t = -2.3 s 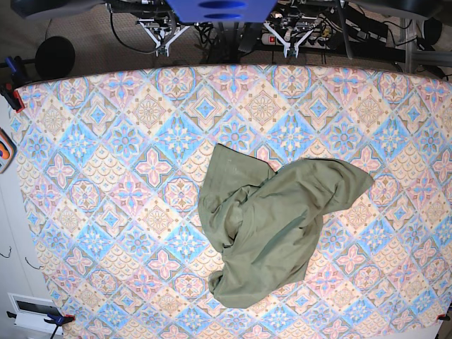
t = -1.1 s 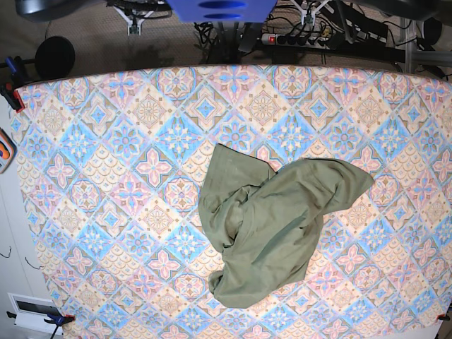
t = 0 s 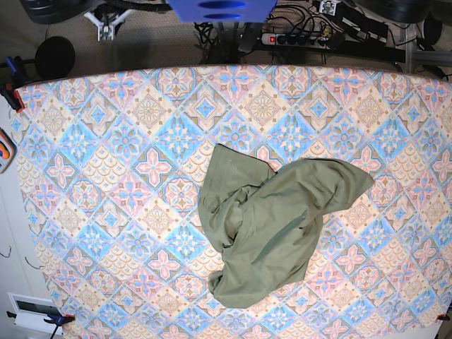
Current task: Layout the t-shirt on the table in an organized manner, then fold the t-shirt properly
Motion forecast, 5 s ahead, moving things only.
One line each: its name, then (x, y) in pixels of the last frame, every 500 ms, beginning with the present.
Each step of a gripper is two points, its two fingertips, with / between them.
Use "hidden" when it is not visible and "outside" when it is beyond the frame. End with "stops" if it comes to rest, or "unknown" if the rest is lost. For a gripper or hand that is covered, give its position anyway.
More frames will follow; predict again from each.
robot's left gripper: (321, 10)/(320, 10) (316, 46)/(315, 46) (319, 69)/(313, 68) (325, 87)/(318, 87) (349, 93)/(341, 93) (346, 88)/(339, 88) stops
robot's right gripper: (114, 30)/(114, 30) (114, 44)/(114, 44) (181, 87)/(180, 87) (221, 138)/(218, 139) (232, 154)/(223, 158) (258, 164)/(246, 172) (255, 177)/(241, 185) (259, 185)/(245, 192) (249, 188)/(234, 193) (269, 188)/(255, 193) (266, 207)/(265, 208)

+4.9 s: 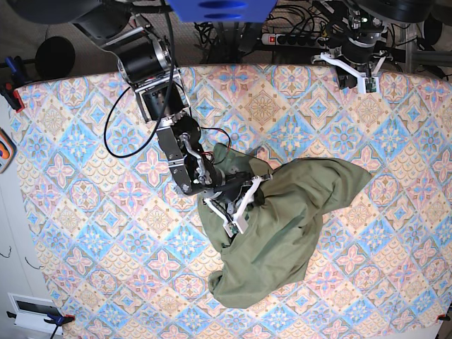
olive green t-shirt: (273, 222) (266, 221) (257, 214) (251, 209) (250, 209) (249, 210) (246, 210) (235, 215) (217, 221) (201, 222) (189, 219)
robot's left gripper: (346, 84)/(338, 84) (347, 94)/(339, 95) (347, 98)/(339, 98) (347, 99)/(339, 100) (347, 99)/(340, 99) (347, 99)/(340, 100) (347, 100)/(339, 101) (334, 117)/(327, 117) (315, 126)/(307, 125) (309, 142)/(301, 140) (294, 140)/(286, 138)
robot's right gripper: (262, 195)/(260, 195) (255, 215)/(254, 215) (216, 190)/(214, 191) (214, 180)/(203, 185) (209, 194)/(197, 198) (207, 197)/(206, 198) (198, 214)/(197, 214) (179, 240)/(178, 240) (125, 259)/(124, 259) (87, 258)/(86, 258) (80, 245)/(72, 246)

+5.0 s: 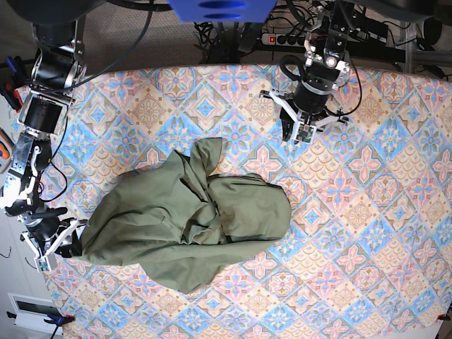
robot's left gripper: (294, 140)/(286, 138) (294, 140)/(286, 138) (294, 140)/(286, 137) (294, 139)/(286, 137) (294, 139)/(286, 137) (294, 139)/(286, 137) (294, 139)/(286, 137) (280, 152)/(272, 149) (257, 168)/(237, 157) (220, 170)/(200, 159) (199, 159)/(191, 155)
robot's right gripper: (80, 245)/(72, 246) (113, 187)/(100, 191) (115, 168)/(104, 168) (124, 180)/(114, 177) (126, 194)/(119, 192) (135, 186)/(126, 184) (137, 183)/(137, 183) (95, 218)/(94, 218) (77, 223)/(76, 223) stops

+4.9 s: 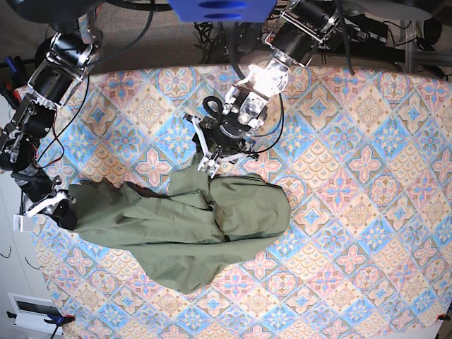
olive green t-shirt: (186, 223) (187, 225) (191, 218) (193, 213) stops
robot's left gripper: (202, 158)/(191, 151) (225, 167)/(224, 166) (301, 193)/(300, 193) (335, 197)/(334, 197) (322, 171)/(303, 163) (317, 162)/(299, 155) (317, 162)/(298, 155) (320, 158)/(302, 151) (331, 167)/(313, 159) stops
robot's right gripper: (78, 220)/(77, 220) (78, 220)/(77, 220) (63, 225)/(62, 225) (61, 206)/(57, 206) (90, 173)/(82, 171) (97, 161)/(88, 158) (98, 161)/(92, 159) (87, 159)/(87, 159) (76, 173)/(73, 173) (84, 165)/(70, 160) (91, 167)/(78, 162)

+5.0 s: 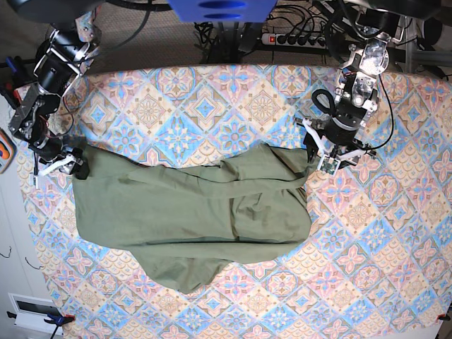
olive green t-shirt: (192, 213) (193, 213) (191, 212) (191, 212) (191, 212) (191, 212) (194, 220) (212, 237) (270, 246) (323, 249) (328, 239)
robot's left gripper: (331, 167)/(313, 159) (328, 167)/(310, 160) (340, 170)/(322, 163) (321, 177)/(304, 170) (323, 173)/(306, 167) (309, 177)/(308, 176) (342, 215)/(341, 214) (371, 257)/(369, 257) (402, 331)/(400, 331) outside outside
robot's right gripper: (91, 167)/(78, 162) (96, 167)/(89, 164) (85, 171)/(84, 171) (86, 169)/(85, 169) (87, 169)/(86, 169) (87, 169)/(86, 169) (70, 182)/(69, 182) (33, 219)/(32, 219) outside outside (88, 224)/(87, 225)

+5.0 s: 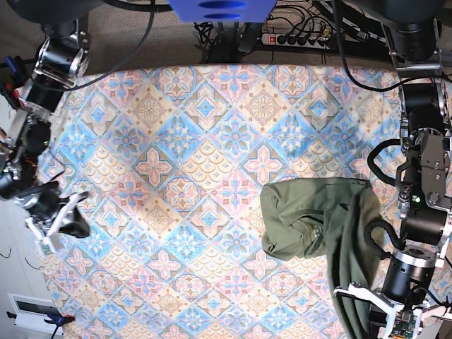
olive green t-shirt: (328, 239) (316, 237) (205, 260) (212, 244) (219, 228) (222, 221) (222, 220) (222, 220) (224, 221) (233, 226) (236, 230)
robot's left gripper: outside outside outside outside (344, 290)/(342, 289) (342, 277)/(341, 276) (342, 277)/(341, 277) (342, 277)/(341, 277) (342, 277)/(341, 277) (365, 287)/(363, 287) (369, 296)/(368, 296)
robot's right gripper: (88, 224)/(87, 225) (109, 218)/(102, 221) (73, 196)/(66, 197) (84, 197)/(77, 198) (122, 159)/(109, 165) (145, 149)/(133, 153) (148, 164)/(133, 169) (159, 160)/(143, 164) (163, 172)/(155, 174) (145, 189)/(143, 189) (100, 216)/(99, 217)

